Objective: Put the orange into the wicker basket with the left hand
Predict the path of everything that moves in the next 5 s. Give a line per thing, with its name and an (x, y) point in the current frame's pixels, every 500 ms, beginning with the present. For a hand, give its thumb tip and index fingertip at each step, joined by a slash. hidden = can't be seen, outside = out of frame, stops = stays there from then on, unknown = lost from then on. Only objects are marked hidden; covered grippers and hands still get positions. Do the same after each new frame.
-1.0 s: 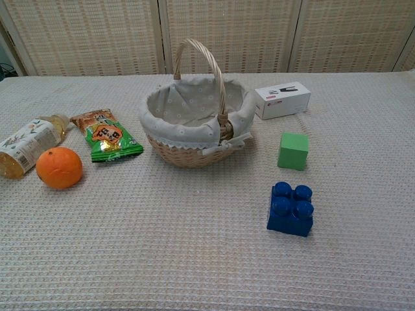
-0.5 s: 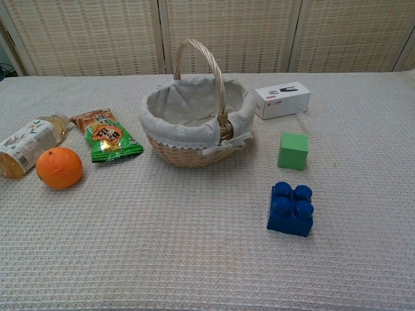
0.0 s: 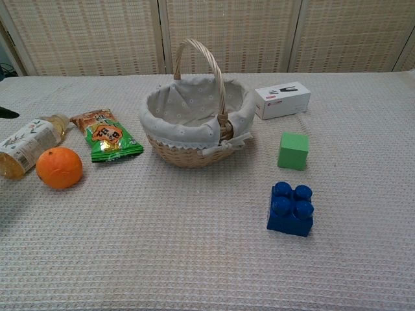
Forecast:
orange: (59, 168) (59, 168) (59, 168) (62, 167) (54, 138) (88, 82) (134, 88) (137, 78) (139, 62) (182, 62) (193, 68)
wicker basket with cloth lining: (198, 119) (198, 119) (198, 119) (198, 119) (198, 119) (198, 119) (203, 117) (215, 115) stops
left robot hand: (0, 175)/(19, 115) (27, 185)/(54, 132) (51, 190)/(75, 142) (56, 188)/(75, 150) (49, 159)/(67, 121) (82, 104)/(102, 63) (129, 110)/(143, 69) (130, 98)/(146, 58) (134, 84)/(143, 42) (184, 86)/(176, 41) (193, 94)/(194, 46)

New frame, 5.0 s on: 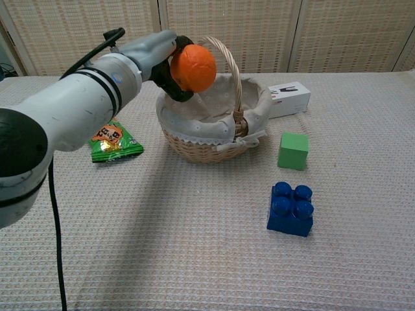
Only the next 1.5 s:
orange: (193, 68) (211, 121) (231, 115) (231, 115)
left robot hand: (193, 94)/(194, 46) (193, 100)/(196, 48) (119, 98)/(136, 48) (41, 102)/(69, 56)

